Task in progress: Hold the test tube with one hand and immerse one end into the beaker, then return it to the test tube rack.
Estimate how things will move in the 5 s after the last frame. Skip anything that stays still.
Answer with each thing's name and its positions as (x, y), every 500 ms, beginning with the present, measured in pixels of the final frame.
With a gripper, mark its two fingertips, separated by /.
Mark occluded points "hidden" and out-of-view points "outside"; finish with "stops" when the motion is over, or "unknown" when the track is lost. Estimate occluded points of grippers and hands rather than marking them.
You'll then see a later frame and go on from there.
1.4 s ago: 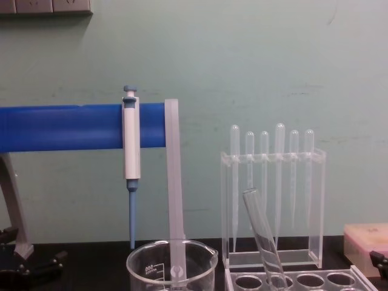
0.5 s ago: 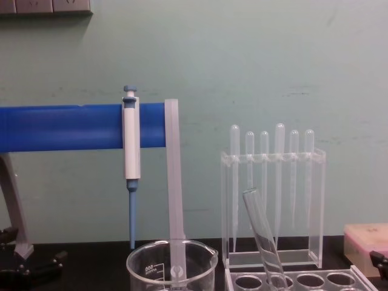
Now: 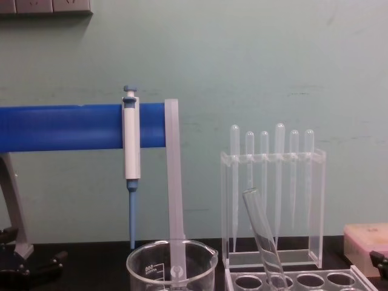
glass test tube: (273, 267) (273, 267) (273, 267) (273, 267) (273, 267) (273, 267) (273, 267) (273, 267) (273, 267) (279, 265) (280, 258)
robot's right gripper: (375, 257)/outside (372, 248)/outside (387, 233)/outside (355, 273)/(384, 235) (325, 270)/(349, 235) (291, 252)/(315, 221) (271, 250)/(295, 220) (265, 246)/(289, 216) (266, 244)/(287, 218) (272, 237)/(283, 224) (276, 233)/(282, 226)

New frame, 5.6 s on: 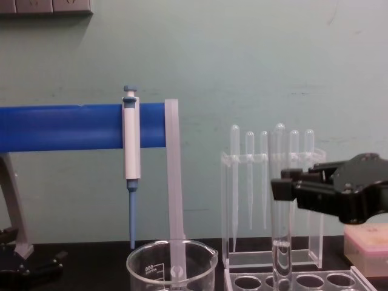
glass test tube: (281, 217) (290, 178) (286, 155) (248, 132) (198, 127) (171, 159) (168, 192) (174, 205) (176, 221) (176, 234) (175, 242)
robot's right gripper: (278, 190)/(286, 182) (291, 147)/(300, 140) (288, 127)/(297, 121) (247, 101)/(256, 98) (199, 97)/(208, 94) (168, 128)/(177, 124) (166, 162)/(175, 156) (173, 175)/(182, 168) (174, 194)/(182, 186) (174, 207)/(183, 199) (173, 216)/(181, 207)

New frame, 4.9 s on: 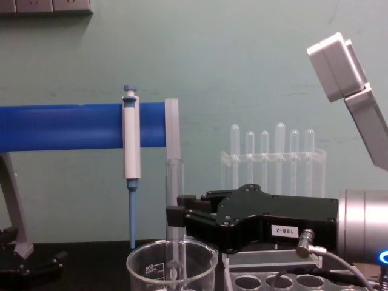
glass test tube: (175, 240) (175, 249) stops
robot's right gripper: (173, 214)/(181, 205) (172, 225)/(181, 215) stops

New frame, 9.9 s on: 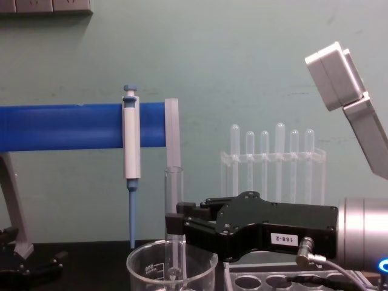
glass test tube: (175, 247) (175, 239) (174, 231) (177, 217) (192, 176) (207, 136) (247, 130) (306, 156) (338, 193) (335, 209) (315, 189)
robot's right gripper: (172, 222)/(180, 213) (172, 222)/(180, 213) (171, 219)/(180, 210) (171, 192)/(180, 183) (184, 148)/(192, 141) (202, 101)/(210, 95) (249, 79)/(256, 75) (313, 122)/(318, 116) (349, 162)/(354, 153) (346, 178)/(350, 169) (317, 165)/(322, 156)

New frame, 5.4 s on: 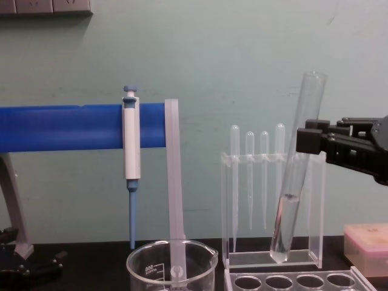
glass test tube: (296, 168) (286, 175) (289, 193) (294, 207) (299, 221) (301, 232) (300, 247) (297, 260) (294, 270) (294, 276) (295, 281)
robot's right gripper: (302, 142)/(309, 134) (289, 149)/(296, 142) (292, 164)/(299, 156) (297, 183)/(304, 175) (302, 193)/(309, 185) (305, 203)/(312, 194) (306, 221)/(312, 213) (299, 236)/(306, 227) (297, 243)/(304, 234) (293, 247)/(304, 230) (286, 255)/(310, 221)

